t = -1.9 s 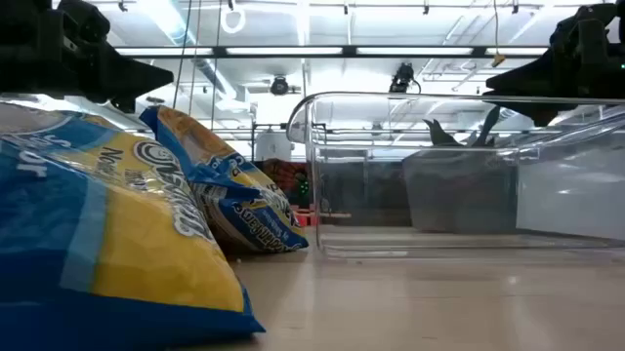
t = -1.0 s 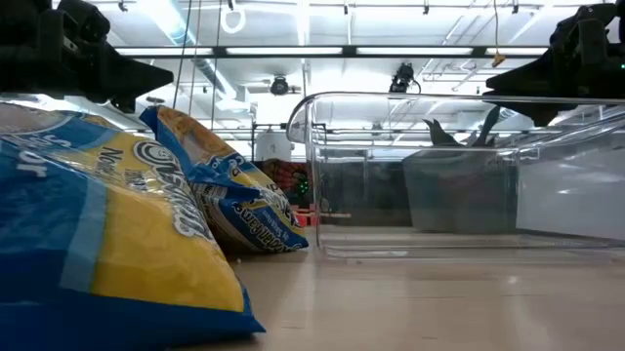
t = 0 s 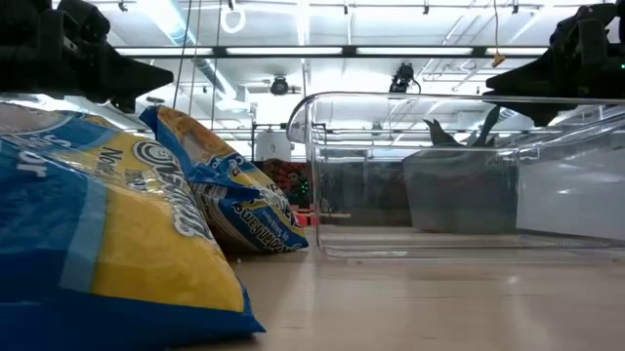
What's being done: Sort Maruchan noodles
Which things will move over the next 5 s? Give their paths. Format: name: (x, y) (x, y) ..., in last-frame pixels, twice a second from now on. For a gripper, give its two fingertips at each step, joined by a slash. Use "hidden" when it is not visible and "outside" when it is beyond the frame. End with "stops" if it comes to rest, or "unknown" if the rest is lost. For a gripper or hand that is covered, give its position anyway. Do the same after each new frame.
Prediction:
blue and yellow noodle packet: hidden hidden hidden hidden hidden hidden hidden hidden (94, 133) (120, 125) (131, 139)
robot's left gripper: (173, 79)/(173, 78) (173, 75)/(173, 73) (165, 61)/(164, 59) (103, 88)/(102, 86) (71, 92)/(58, 65) (92, 96)/(78, 71) (78, 130)/(57, 114) (66, 141)/(50, 130) (49, 132)/(48, 131) (128, 93)/(128, 93) (138, 107)/(138, 107)

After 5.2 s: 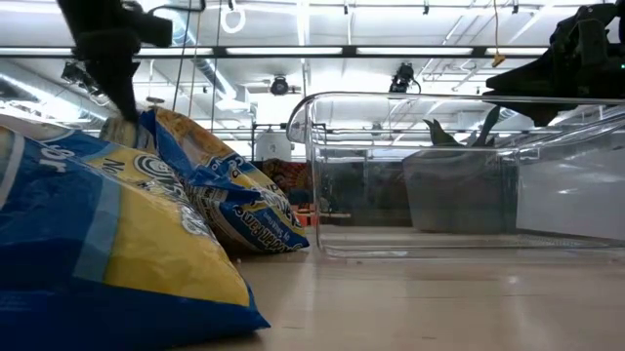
blue and yellow noodle packet: (133, 147) (132, 153) (131, 159) (128, 156) (126, 156) (129, 156) (135, 159) (135, 173) stops
robot's left gripper: (134, 124)/(134, 124) (130, 136)/(130, 136) (130, 135)/(130, 135) (107, 139)/(106, 139) (104, 139)/(103, 139) (116, 135)/(115, 136) (132, 133)/(131, 134) (141, 149)/(130, 152) (213, 102)/(198, 106) (189, 85)/(175, 57) (157, 115)/(138, 104)

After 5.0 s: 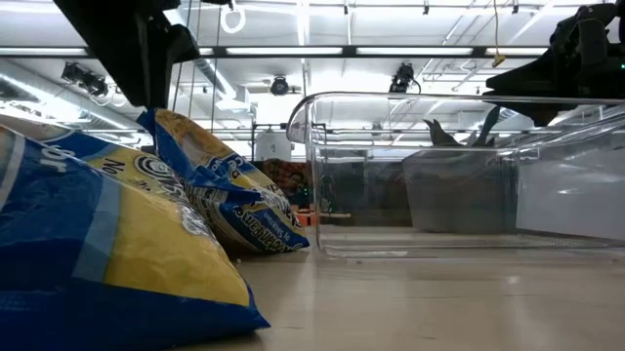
blue and yellow noodle packet: (219, 187) (219, 187) (223, 190) (225, 192) (185, 160) (125, 107) (133, 116) (125, 151) (110, 170) hidden hidden
robot's left gripper: (157, 115)/(138, 104) (148, 114)/(136, 97) (146, 152)/(131, 142) (162, 154)/(153, 148) (150, 133)/(149, 133) (141, 63)/(141, 63) (120, 96)/(120, 96) (117, 132)/(117, 132) (75, 159)/(75, 160) (102, 112)/(105, 111) (81, 162)/(81, 164)

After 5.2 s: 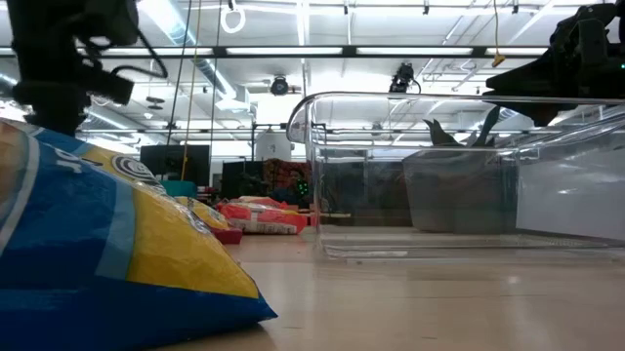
blue and yellow noodle packet: (95, 243) (95, 243) (95, 243) (95, 243) (97, 243) (99, 243) (96, 227) (118, 167) (167, 112) (178, 110) (149, 142)
robot's left gripper: (69, 170)/(69, 172) (137, 85)/(133, 66) outside outside outside outside outside (103, 38)/(103, 38) (164, 63)/(164, 63) (170, 64)/(170, 64) (111, 114)/(111, 114)

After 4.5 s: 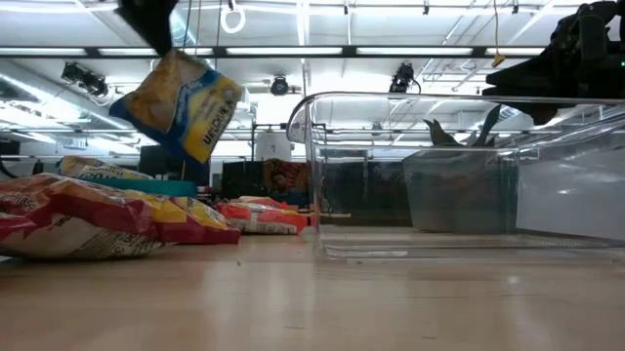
blue and yellow noodle packet: (178, 110) (149, 142) (134, 161) (138, 160) (142, 161) (151, 168) stops
robot's left gripper: (170, 64)/(170, 64) (111, 114)/(111, 114) (100, 149)/(102, 149) (102, 118)/(113, 121) (120, 106)/(131, 106) (123, 156)/(134, 160) (130, 124)/(140, 127) (122, 150)/(134, 154) (143, 143)/(153, 146) (167, 106)/(176, 97) (183, 89)/(194, 82)

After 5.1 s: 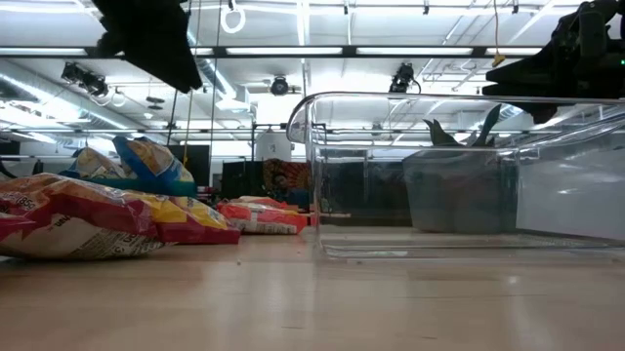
robot's left gripper: (190, 91)/(201, 87) (209, 132)/(203, 138) (160, 148)/(134, 148) (123, 171)/(92, 175) (131, 180)/(101, 191) (146, 185)/(119, 198) (140, 193)/(112, 204) (151, 203)/(127, 217) (160, 200)/(138, 214) (162, 198)/(142, 212) (157, 194)/(155, 195)

